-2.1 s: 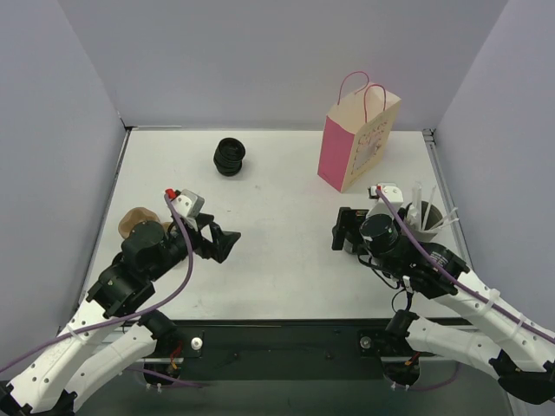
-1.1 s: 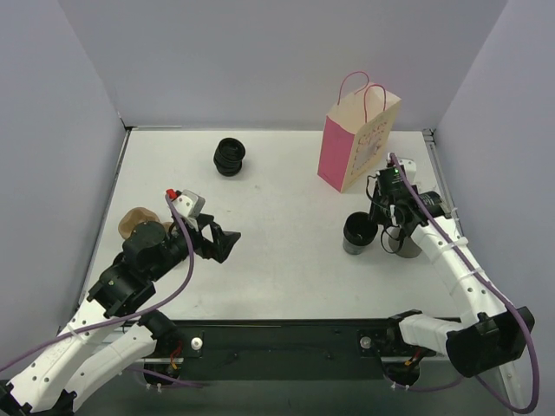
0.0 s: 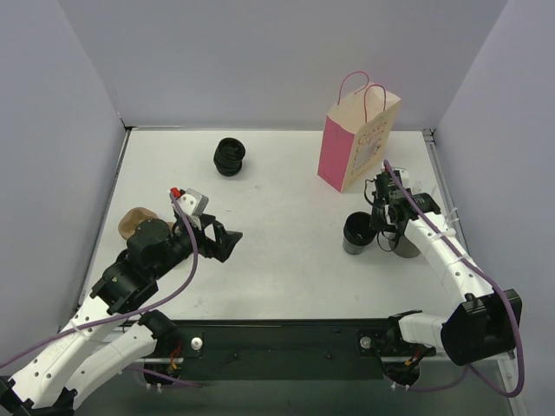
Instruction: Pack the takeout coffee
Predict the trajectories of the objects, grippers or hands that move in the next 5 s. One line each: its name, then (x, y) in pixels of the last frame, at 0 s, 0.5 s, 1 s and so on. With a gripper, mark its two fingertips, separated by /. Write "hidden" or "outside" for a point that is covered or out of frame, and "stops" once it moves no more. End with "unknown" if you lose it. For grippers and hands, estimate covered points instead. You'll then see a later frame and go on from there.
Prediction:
dark translucent coffee cup: (358, 231) (360, 231) (364, 231) (367, 232) (371, 232) (371, 232) (371, 232) (369, 230) (370, 230) (372, 227) (374, 220)
stack of dark cups: (358, 233) (360, 233) (364, 232) (367, 233) (370, 234) stops
robot's right gripper: (377, 227)/(379, 227) (378, 226)/(378, 226) (381, 223)/(381, 223) (385, 223)/(385, 223) (387, 221)/(391, 222) (389, 226)/(395, 228) (389, 228)/(392, 229) (390, 228)/(390, 228) (389, 226)/(389, 226) (390, 224)/(390, 224) (393, 215)/(393, 215)

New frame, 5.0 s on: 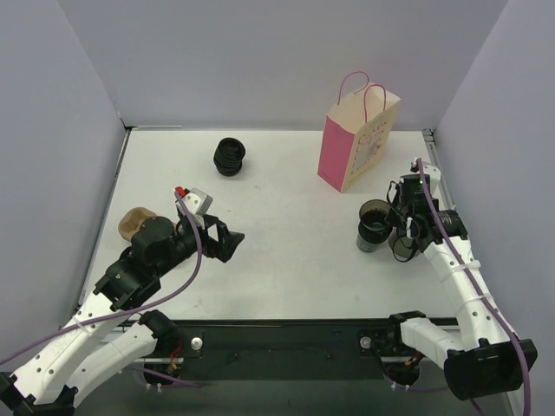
dark translucent coffee cup: (374, 221) (377, 211) (349, 214) (304, 230) (281, 248) stops
robot's left gripper: (219, 219)/(245, 234) (218, 218)/(245, 233) (215, 217)/(242, 231) (209, 215)/(238, 228) (207, 215)/(236, 227) (197, 216)/(228, 222) (200, 151)/(222, 148) (221, 143)/(234, 144) (215, 142)/(227, 144) (215, 143)/(226, 145) (216, 148)/(223, 149)
robot's right gripper: (393, 216)/(393, 216) (395, 205)/(395, 205) (360, 206)/(360, 206) (306, 232)/(306, 232) (292, 240)/(292, 240) (298, 243)/(306, 245) (311, 247)/(322, 246) (312, 250)/(323, 248) (313, 248)/(324, 246) stops

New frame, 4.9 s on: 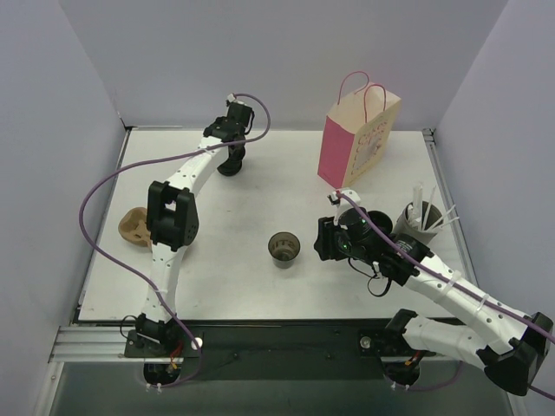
black cup lid: (231, 150) (232, 151) (233, 150) (236, 149) (249, 159) (265, 177) (281, 194) (282, 195) (282, 194) (282, 194) (286, 198)
robot's left gripper: (215, 146)/(224, 148) (218, 149)/(222, 149) (219, 146)/(222, 147) (220, 144)/(223, 145) (238, 148)/(241, 148) (274, 196)/(275, 195) (285, 194)/(285, 194) stops
robot's right gripper: (316, 246)/(326, 243) (316, 246)/(327, 243) (316, 246)/(327, 243) (316, 244)/(326, 241) (313, 224)/(323, 220) (302, 203)/(309, 198) (290, 202)/(297, 199) (286, 201)/(291, 199) (297, 204)/(304, 202) (284, 201)/(291, 199) (284, 197)/(284, 197)

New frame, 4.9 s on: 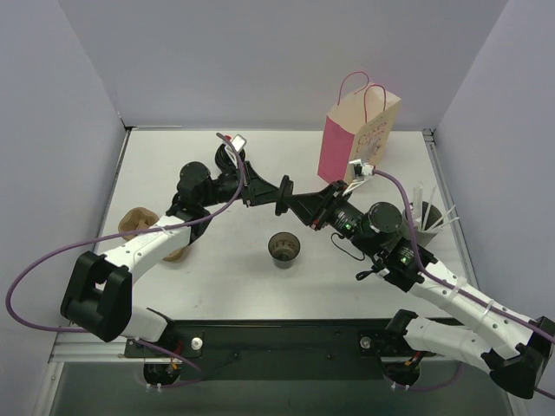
black cup lid: (284, 196) (297, 206) (292, 236) (286, 245) stops
robot's left gripper: (288, 195)/(288, 195) (252, 184)/(264, 182) (201, 191)/(224, 188) (183, 195)/(210, 193) stops
robot's right gripper: (285, 196)/(286, 196) (294, 208)/(294, 208) (287, 240)/(287, 240) (274, 246)/(275, 246) stops

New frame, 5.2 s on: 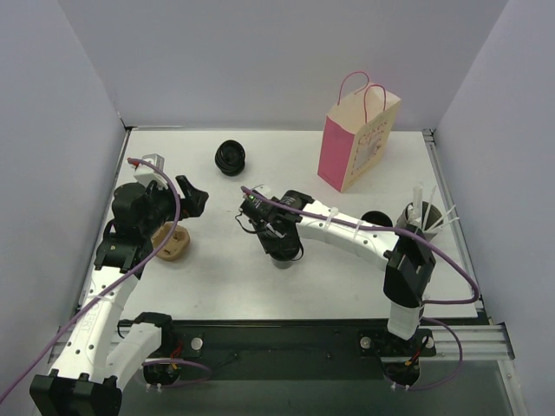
robot's left gripper: (179, 195)/(207, 193) (180, 196)/(207, 194) (199, 202)/(227, 205) (215, 217)/(242, 221) (237, 234)/(259, 236) (252, 237)/(270, 238) (256, 241)/(272, 243) (255, 244)/(270, 244) (256, 242)/(271, 243) (254, 240)/(269, 241) (254, 238)/(268, 238)
robot's right gripper: (271, 249)/(275, 247) (268, 230)/(275, 228) (279, 191)/(287, 190) (288, 213)/(298, 212) (294, 228)/(308, 227) (290, 233)/(303, 232) (290, 244)/(298, 243) (287, 243)/(295, 243) (286, 242)/(294, 243) stops

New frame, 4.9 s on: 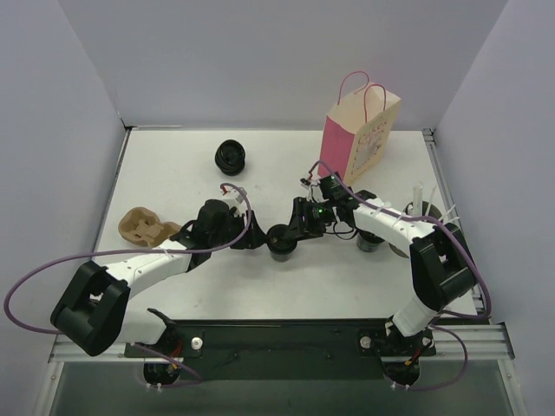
robot's left gripper: (254, 238)/(269, 239) (252, 238)/(266, 236) (245, 235)/(264, 235) (241, 232)/(258, 231) (246, 232)/(261, 231) (247, 231)/(262, 230) (240, 231)/(260, 228) (246, 239)/(267, 239) (254, 238)/(269, 239) (255, 234)/(270, 235) (257, 231)/(271, 233)
robot's right gripper: (285, 240)/(291, 240) (283, 237)/(290, 238) (280, 236)/(286, 236) (278, 238)/(285, 238) (277, 240)/(283, 240) (277, 238)/(283, 238) (277, 239)/(283, 240) (277, 239)/(284, 240) (278, 239)/(284, 241) (288, 237)/(299, 241) (288, 225)/(299, 226)

